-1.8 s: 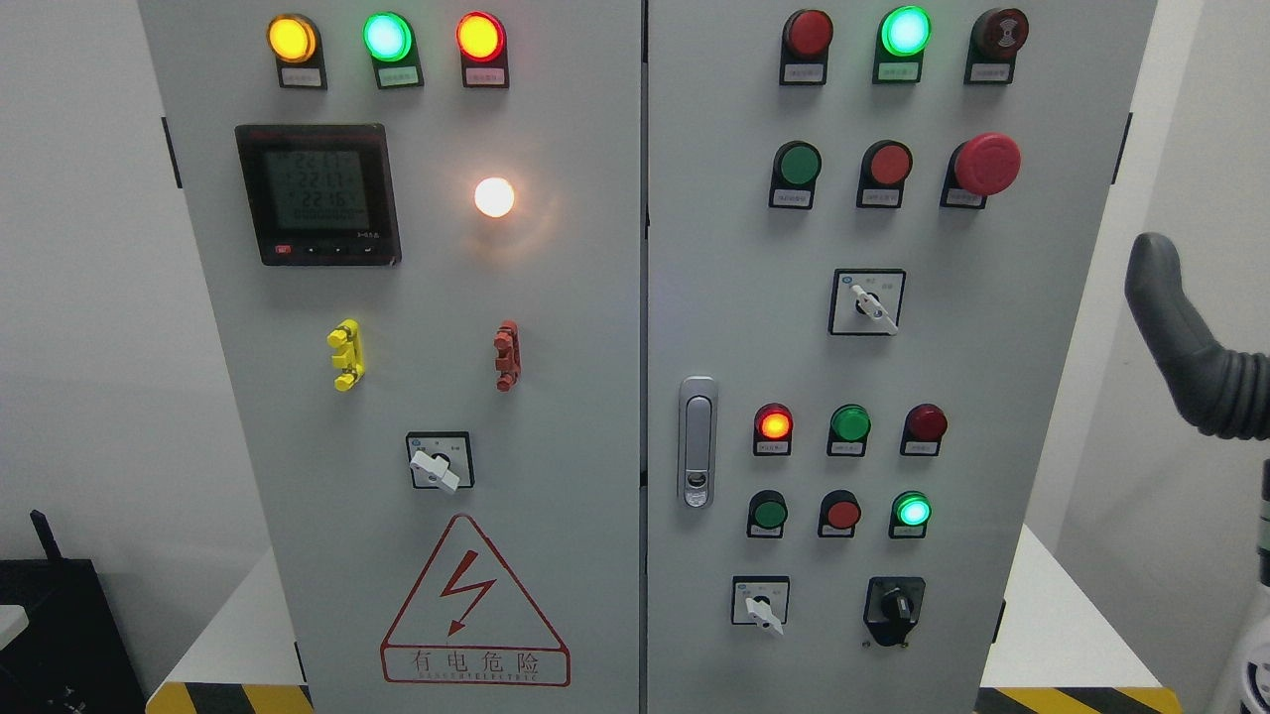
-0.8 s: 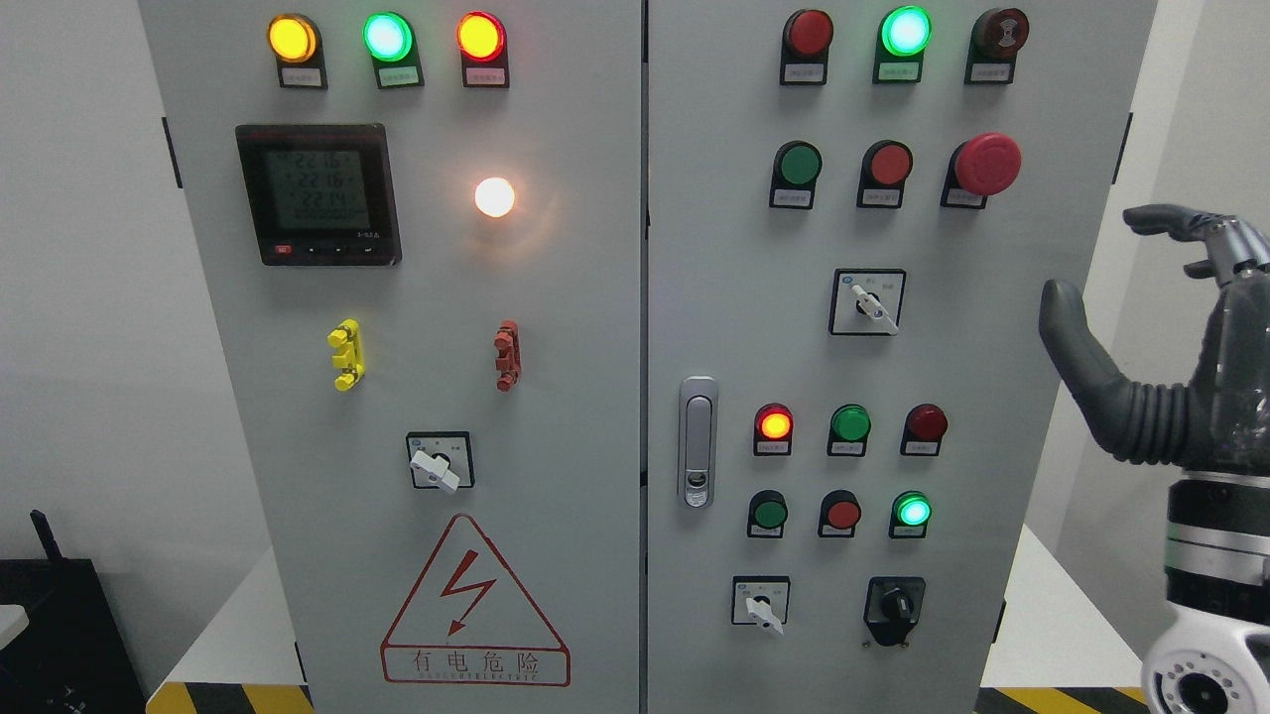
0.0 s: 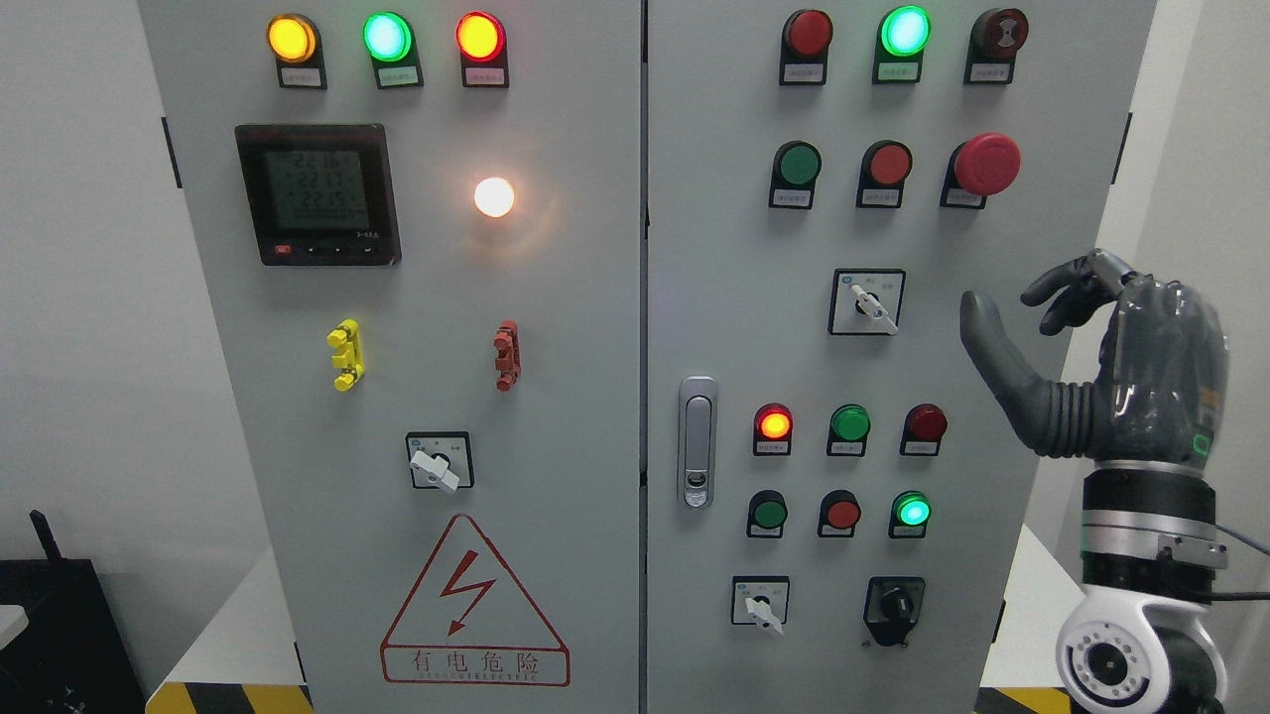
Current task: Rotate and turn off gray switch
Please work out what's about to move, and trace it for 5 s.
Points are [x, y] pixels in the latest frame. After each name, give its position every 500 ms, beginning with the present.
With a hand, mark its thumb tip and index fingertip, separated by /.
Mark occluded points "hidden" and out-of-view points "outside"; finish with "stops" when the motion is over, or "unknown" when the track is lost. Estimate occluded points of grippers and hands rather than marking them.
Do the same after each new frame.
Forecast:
gray five-fingered robot hand: [972, 296]/[1024, 299] [917, 319]/[976, 317] [894, 322]/[955, 322] [871, 320]/[931, 320] [854, 319]/[912, 317] [847, 318]/[906, 313] [846, 315]/[905, 310] stops

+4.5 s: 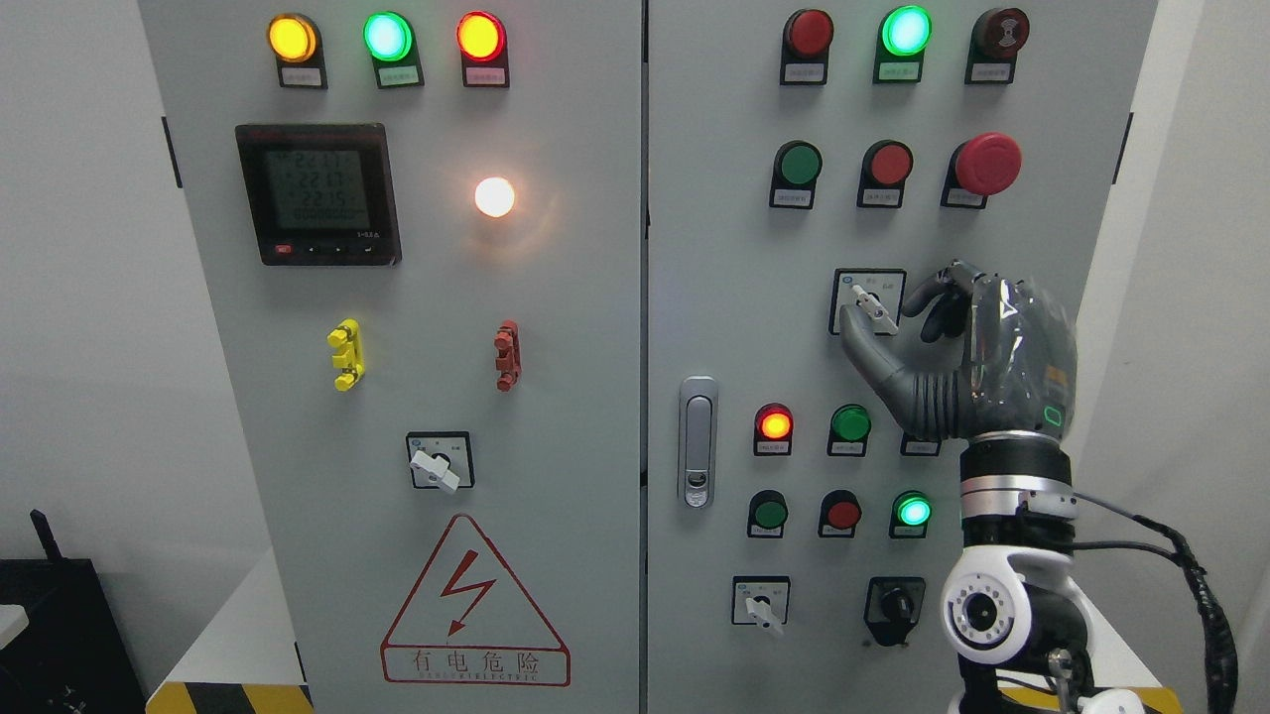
gray five-fingered robot hand: [847, 309]/[903, 311] [848, 307]/[902, 311] [849, 305]/[901, 312] [849, 305]/[899, 315] [849, 301]/[897, 317] [853, 298]/[899, 319] [855, 294]/[899, 321] [854, 289]/[890, 324] [851, 288]/[883, 327] [847, 288]/[881, 329] [864, 300]/[898, 335]

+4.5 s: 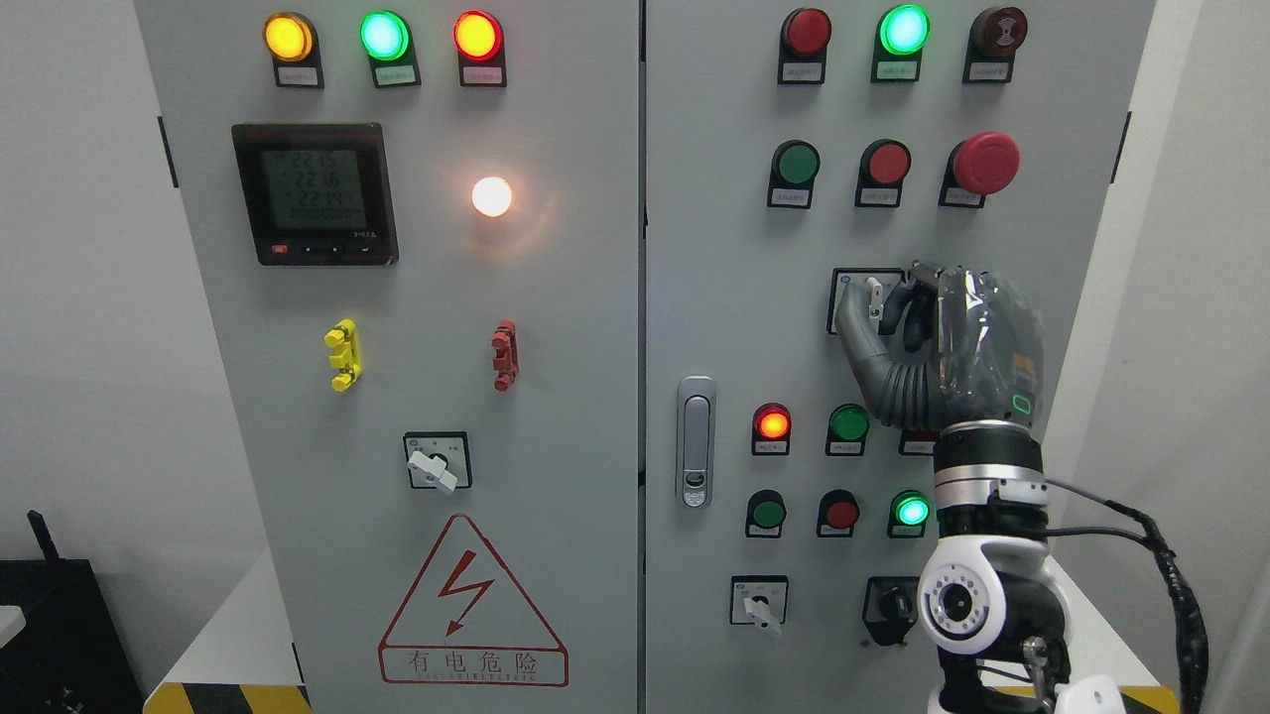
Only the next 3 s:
gray five-fingered robot hand: [847, 288]/[881, 329] [864, 300]/[898, 335] [880, 313]/[915, 340] [897, 325]/[933, 345] [913, 349]/[967, 317] [928, 372]/[1002, 288] [941, 391]/[1030, 266]

